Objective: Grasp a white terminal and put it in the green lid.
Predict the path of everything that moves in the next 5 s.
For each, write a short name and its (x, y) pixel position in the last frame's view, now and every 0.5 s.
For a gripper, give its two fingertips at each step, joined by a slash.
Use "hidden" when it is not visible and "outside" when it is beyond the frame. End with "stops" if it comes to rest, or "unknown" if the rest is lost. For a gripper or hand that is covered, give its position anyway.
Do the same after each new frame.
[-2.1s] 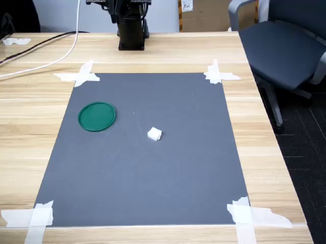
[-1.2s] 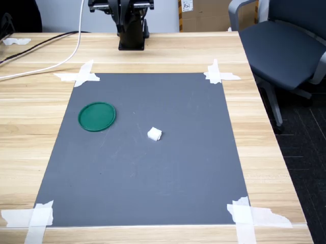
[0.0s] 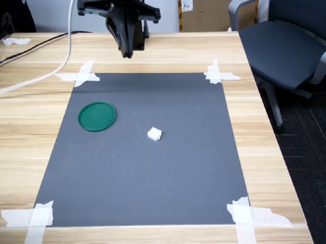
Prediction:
gripper: (129, 57)/(129, 57) (152, 74)/(152, 74) (156, 85)/(156, 85) (160, 99)/(160, 99) (166, 106)/(166, 106) (165, 114)/(165, 114) (162, 117)/(162, 117) (155, 112)/(154, 112) (156, 106)/(143, 124) (160, 106)/(146, 126) (158, 115)/(143, 134)

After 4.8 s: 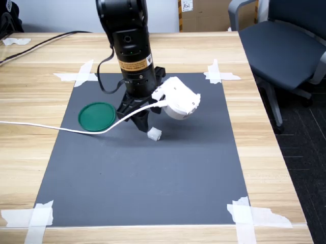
white terminal: (154, 134) (154, 134) (155, 134) (156, 134) (156, 124) (146, 105) (124, 97) (96, 97) (91, 104) (93, 111) (93, 112)
gripper: (158, 110)/(144, 130) (158, 118)/(145, 139) (159, 123)/(147, 143) (157, 131)/(152, 140) (157, 123)/(151, 132) (152, 102)/(144, 110) (114, 93)/(104, 99) (92, 92)/(82, 98) (96, 101)/(87, 108) (101, 103)/(83, 117) (96, 96)/(81, 100)

